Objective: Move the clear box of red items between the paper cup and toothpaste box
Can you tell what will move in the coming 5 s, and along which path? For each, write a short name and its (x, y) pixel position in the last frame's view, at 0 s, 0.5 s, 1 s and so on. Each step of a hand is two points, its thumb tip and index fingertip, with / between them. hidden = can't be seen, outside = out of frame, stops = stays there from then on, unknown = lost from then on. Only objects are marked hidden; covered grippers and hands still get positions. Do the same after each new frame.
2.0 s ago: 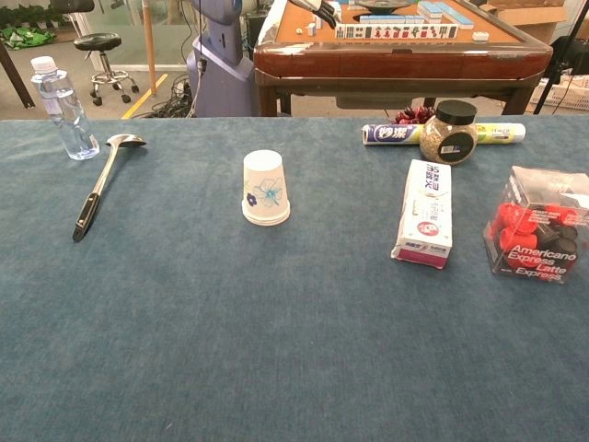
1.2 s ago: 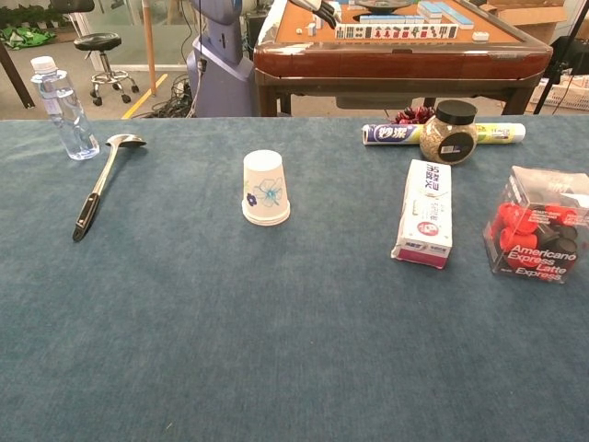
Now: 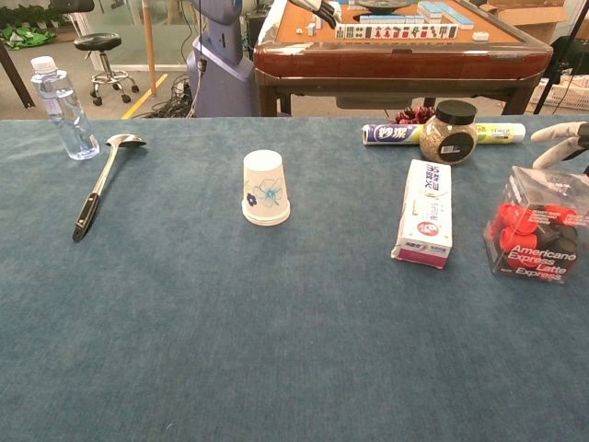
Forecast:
clear box of red capsules: (540, 225) (540, 225) (541, 239) (531, 249) (506, 259) (488, 274) (468, 290) (453, 305) (453, 307) (456, 304) (451, 300)
five-fingered robot hand: (587, 170)/(531, 138) (587, 177)/(520, 155) (587, 186)/(514, 167) (577, 190)/(496, 175) (552, 197)/(467, 182) (525, 209)/(442, 195) (504, 222)/(417, 208) (490, 236)/(404, 214) (492, 258)/(415, 197) (531, 280)/(439, 167) (551, 304)/(442, 179)

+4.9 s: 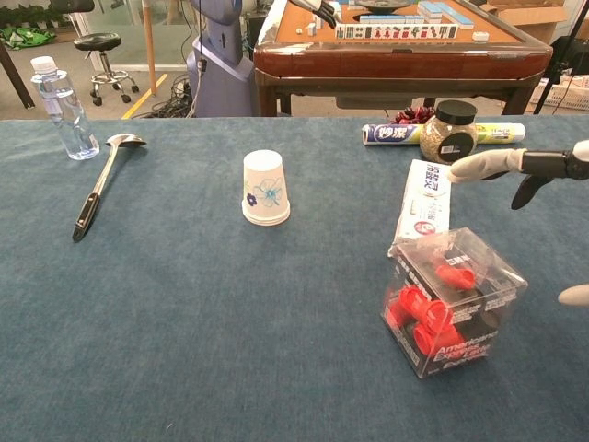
clear box of red capsules: (451, 300) (451, 300) (425, 284) (393, 268) (364, 250) (345, 230) (341, 220) (340, 211) stops
five-fingered robot hand: (560, 297)/(450, 171) (518, 331)/(411, 211) (470, 309)/(374, 199) (422, 292)/(334, 188) (382, 279)/(298, 181) (353, 262)/(277, 166) (356, 243)/(285, 149) (368, 224)/(306, 132) (379, 225)/(317, 130) (370, 240)/(297, 140) (337, 247)/(260, 147)

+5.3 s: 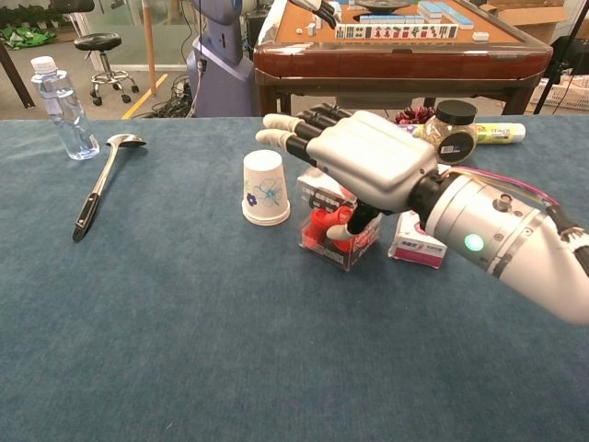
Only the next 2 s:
clear box of red capsules: (341, 209) (350, 194) stops
five-fingered robot hand: (328, 233)/(256, 137) (351, 214)/(292, 123) (371, 214)/(310, 122) (440, 209)/(370, 101) outside

